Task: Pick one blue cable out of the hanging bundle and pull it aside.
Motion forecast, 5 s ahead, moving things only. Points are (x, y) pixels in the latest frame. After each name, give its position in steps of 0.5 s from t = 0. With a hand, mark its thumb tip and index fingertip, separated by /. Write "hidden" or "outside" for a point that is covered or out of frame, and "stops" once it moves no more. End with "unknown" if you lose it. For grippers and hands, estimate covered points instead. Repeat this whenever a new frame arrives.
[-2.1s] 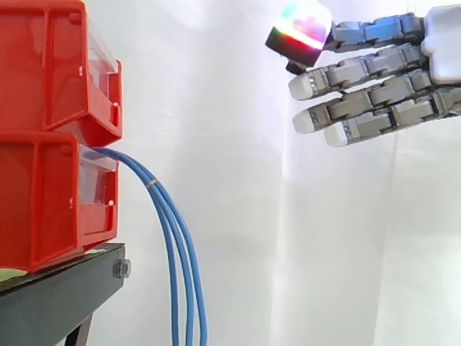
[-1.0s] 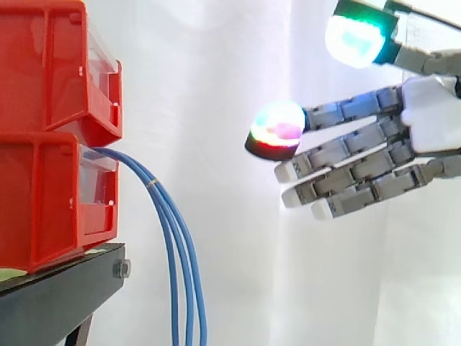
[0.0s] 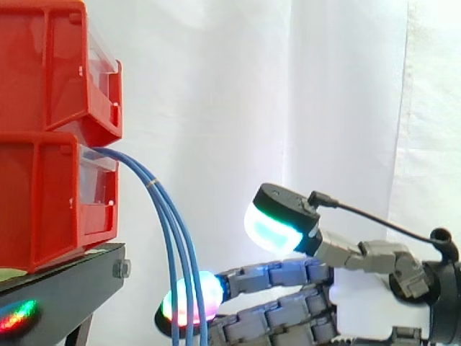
blue cable: (181, 222) (183, 222) (184, 222) (203, 217) (206, 215) (202, 215) (212, 212) (228, 198) (234, 183) (247, 180) (242, 184)
tied bundle of blue cables: (169, 227) (170, 226) (171, 226) (193, 220) (196, 218) (194, 218) (202, 216) (222, 201) (232, 181) (243, 182) (239, 189)
five-fingered robot hand: (265, 234)/(189, 294) (254, 209)/(166, 278) (242, 185)/(143, 261) (236, 189)/(163, 244) (223, 183)/(161, 226) (211, 181)/(154, 211) (220, 178)/(162, 206) (225, 150)/(177, 184) (241, 128)/(193, 152) (232, 120)/(199, 155) (234, 120)/(198, 161)

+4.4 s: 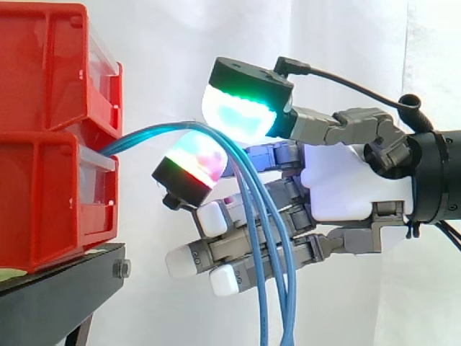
blue cable: (248, 179) (243, 183) (238, 187) (239, 189) (239, 190) (238, 191) (237, 190) (239, 189) (248, 189) (258, 188) (253, 193)
tied bundle of blue cables: (243, 180) (240, 187) (236, 195) (237, 195) (237, 196) (234, 197) (233, 199) (226, 203) (207, 212) (168, 229) (157, 233)
five-fingered robot hand: (232, 120)/(200, 154) (233, 120)/(198, 160) (235, 120)/(197, 166) (233, 130)/(197, 167) (232, 140)/(197, 169) (234, 134)/(197, 172) (244, 151)/(196, 171) (247, 142)/(193, 167) (235, 123)/(194, 161) (235, 137)/(197, 161) (240, 150)/(202, 173)

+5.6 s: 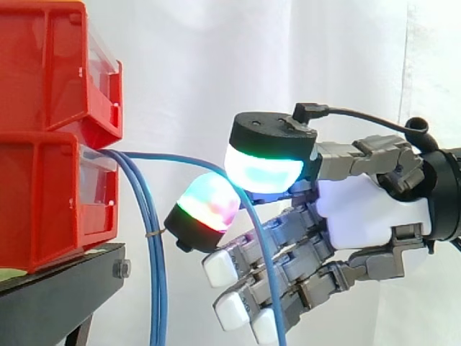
blue cable: (245, 200) (254, 200) stops
five-fingered robot hand: (254, 175)/(212, 198) (264, 176)/(221, 200) (273, 187)/(228, 210) (279, 199)/(232, 219) (278, 193)/(231, 213) (278, 194)/(231, 213) (278, 195)/(232, 215) stops

